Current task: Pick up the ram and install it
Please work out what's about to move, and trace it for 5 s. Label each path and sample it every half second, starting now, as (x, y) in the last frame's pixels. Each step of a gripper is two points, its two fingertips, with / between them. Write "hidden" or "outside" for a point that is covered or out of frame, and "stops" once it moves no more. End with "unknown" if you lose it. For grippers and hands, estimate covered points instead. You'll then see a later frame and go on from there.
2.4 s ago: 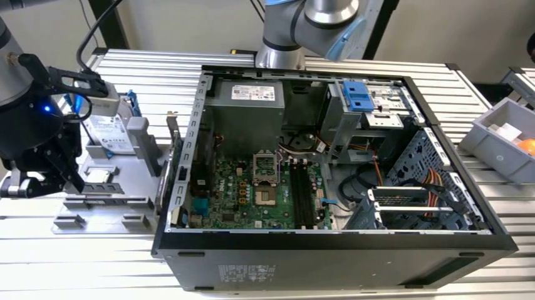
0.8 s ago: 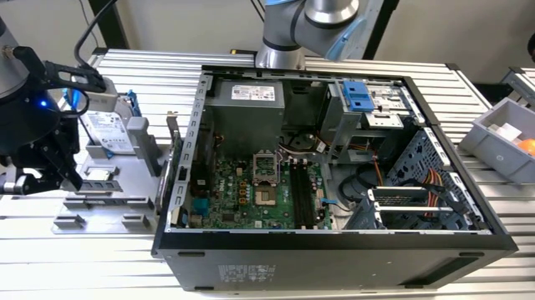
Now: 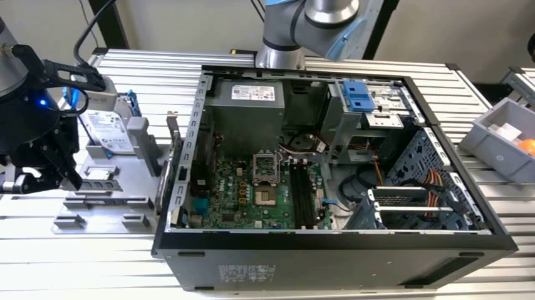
gray RAM stick: (91, 185) (90, 184) (90, 183) (89, 182) (88, 181) (86, 179) (85, 176) (83, 173) stops
gripper: (73, 186)/(73, 186) (72, 185)/(72, 185) (72, 185)/(72, 185) (71, 184)/(71, 184) (70, 182)/(70, 182) (68, 180)/(68, 180) (66, 177)/(66, 177) (64, 174)/(64, 174) stops

